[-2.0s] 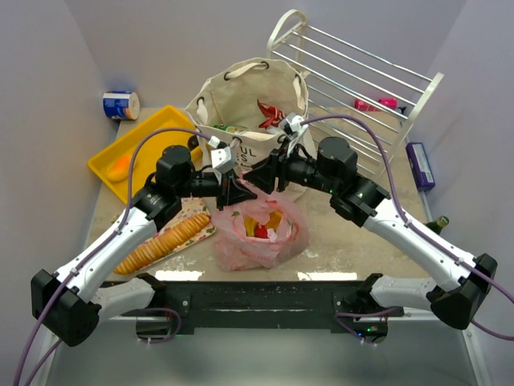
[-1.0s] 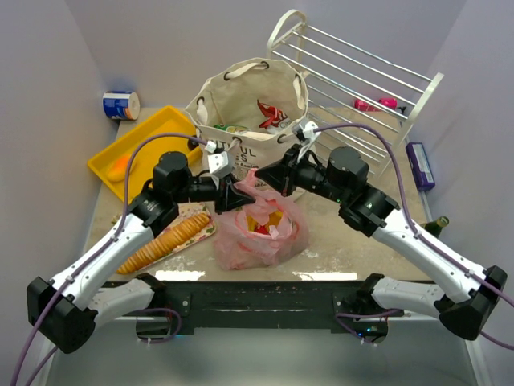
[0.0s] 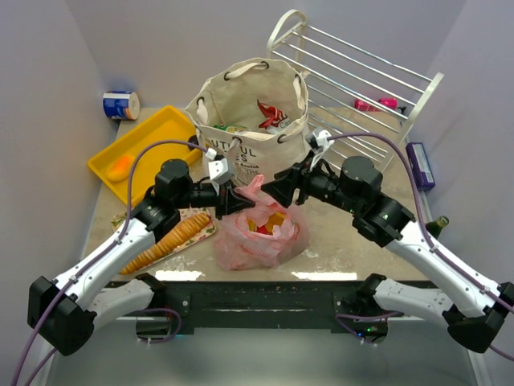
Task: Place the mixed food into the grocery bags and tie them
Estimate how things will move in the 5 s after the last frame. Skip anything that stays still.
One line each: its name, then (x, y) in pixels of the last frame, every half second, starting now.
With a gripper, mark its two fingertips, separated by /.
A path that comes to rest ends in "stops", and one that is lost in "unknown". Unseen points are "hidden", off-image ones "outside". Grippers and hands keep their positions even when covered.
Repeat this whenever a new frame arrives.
robot's left gripper: (255, 202)/(255, 203) (255, 203)/(255, 203) (255, 200)/(256, 207) (254, 198)/(254, 198) (253, 205)/(253, 205) (252, 208)/(255, 214) (255, 210)/(258, 223) (258, 210)/(259, 212) (258, 215)/(258, 215) (259, 204)/(259, 204) (259, 200)/(259, 200)
robot's right gripper: (262, 186)/(274, 175) (253, 181)/(260, 176) (266, 176)/(266, 175) (269, 194)/(269, 193) (263, 216)/(264, 215) (261, 219)/(262, 219) (263, 221)/(263, 221) (265, 224)/(265, 224) (265, 229)/(265, 229) (263, 225)/(279, 220) (272, 206)/(289, 209)

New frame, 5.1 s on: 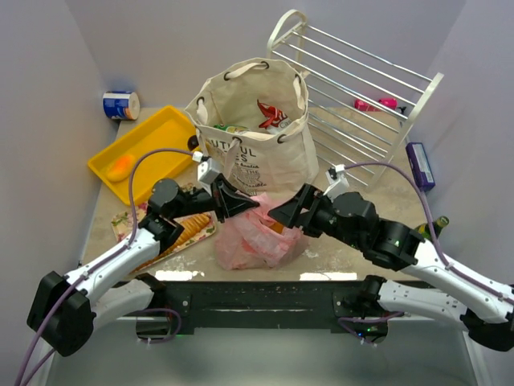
pink plastic bag: (260, 234) (259, 236) (260, 235) (261, 231) (263, 222) (263, 221) (263, 223) stops
robot's left gripper: (259, 201)/(259, 201) (257, 207)/(257, 207) (257, 210)/(257, 210) (259, 212)/(259, 212) (256, 201)/(256, 201) (258, 198)/(258, 198) (262, 203)/(262, 203) (264, 206)/(264, 206) (266, 212)/(266, 212) (268, 212)/(268, 212) (249, 192)/(265, 222)
robot's right gripper: (269, 212)/(288, 218) (262, 200)/(273, 218) (257, 199)/(263, 222) (266, 191)/(266, 192) (271, 186)/(273, 190) (276, 175)/(281, 194) (260, 183)/(270, 204) (258, 188)/(268, 209) (253, 189)/(261, 206) (256, 201)/(257, 203) (258, 196)/(258, 196)

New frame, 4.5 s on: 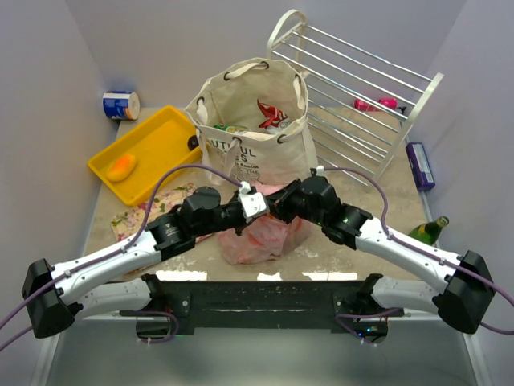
pink plastic bag: (263, 225) (264, 226) (266, 229) (267, 233) (267, 236) (268, 238) (268, 240) (269, 241) stops
robot's left gripper: (268, 211)/(268, 212) (246, 190)/(262, 219) (247, 217)/(256, 228) (253, 227)/(260, 237) (253, 212)/(263, 225) (269, 225)/(271, 228) (270, 236)/(270, 236) (274, 244)/(274, 244) (268, 239)/(273, 247) (259, 210)/(266, 222) (264, 223)/(267, 232)
robot's right gripper: (256, 202)/(257, 202) (259, 196)/(259, 196) (262, 200)/(263, 200) (264, 206)/(264, 206) (271, 213)/(271, 214) (274, 217)/(274, 217) (276, 219)/(277, 220) (274, 218)/(275, 218) (272, 218)/(272, 218) (275, 220)/(275, 221) (275, 221)/(275, 221)

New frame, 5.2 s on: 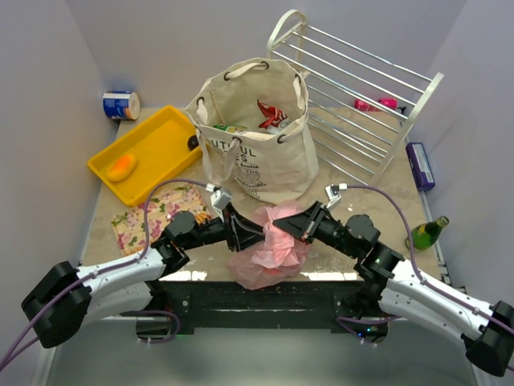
robot's left gripper: (264, 229)/(267, 235) (262, 216)/(267, 223) (268, 224)/(270, 226) (271, 239)/(271, 240) (264, 218)/(272, 229) (268, 217)/(274, 232) (275, 217)/(279, 233) (279, 228)/(279, 228) stops
robot's right gripper: (274, 222)/(274, 222) (275, 223)/(275, 223) (276, 223)/(276, 223) (275, 222)/(275, 222) (276, 221)/(276, 221) (275, 221)/(275, 221) (275, 222)/(275, 222) (275, 223)/(275, 223) (286, 221)/(297, 222) (299, 246)/(307, 242) (295, 259)/(303, 255)

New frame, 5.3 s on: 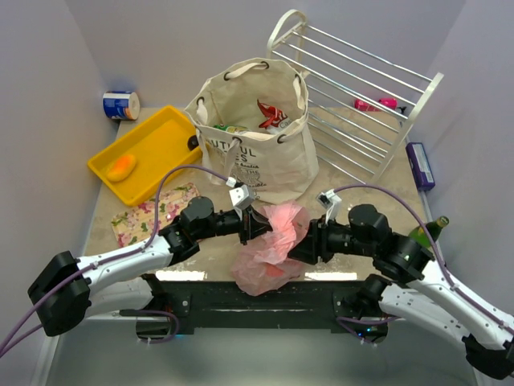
pink plastic bag: (271, 249) (269, 248) (272, 248) (278, 241) (279, 234) (275, 234) (271, 235) (269, 235) (271, 237) (271, 239) (272, 242)
robot's left gripper: (276, 226)/(276, 226) (276, 223)/(276, 223) (270, 218)/(270, 218) (255, 212)/(255, 212) (230, 205)/(230, 205) (219, 215)/(219, 215) (212, 215)/(212, 215) (209, 216)/(209, 216) (181, 198)/(204, 197) (178, 172)/(203, 173) (162, 168)/(191, 171)
robot's right gripper: (288, 254)/(294, 250) (285, 250)/(287, 249) (293, 246)/(293, 246) (310, 224)/(310, 224) (321, 204)/(321, 204) (331, 206)/(331, 207) (334, 207)/(334, 207) (334, 207)/(335, 207) (322, 192)/(349, 193) (267, 217)/(289, 200) (261, 229)/(280, 209)

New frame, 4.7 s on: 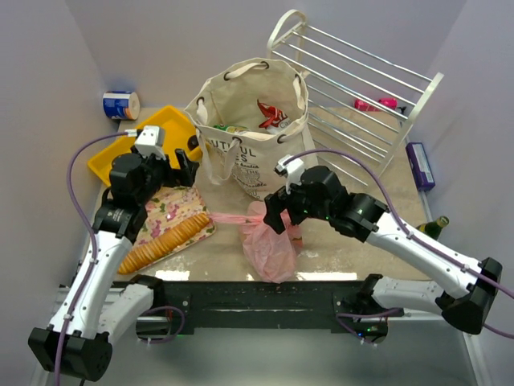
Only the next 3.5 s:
pink plastic bag: (271, 240) (272, 243) (241, 191) (233, 129) (248, 87) (246, 112) (245, 118) (245, 118)
robot's left gripper: (169, 159)/(197, 163) (159, 168)/(188, 171) (151, 168)/(181, 169) (143, 170)/(174, 169) (144, 171)/(175, 170) (144, 171)/(175, 170) (149, 166)/(179, 164) (146, 136)/(177, 135)
robot's right gripper: (265, 219)/(287, 201) (265, 232)/(280, 216) (262, 212)/(262, 212) (238, 73)/(239, 72) (258, 74)/(258, 74) (265, 120)/(265, 120) (249, 108)/(277, 98) (328, 92)/(361, 91)

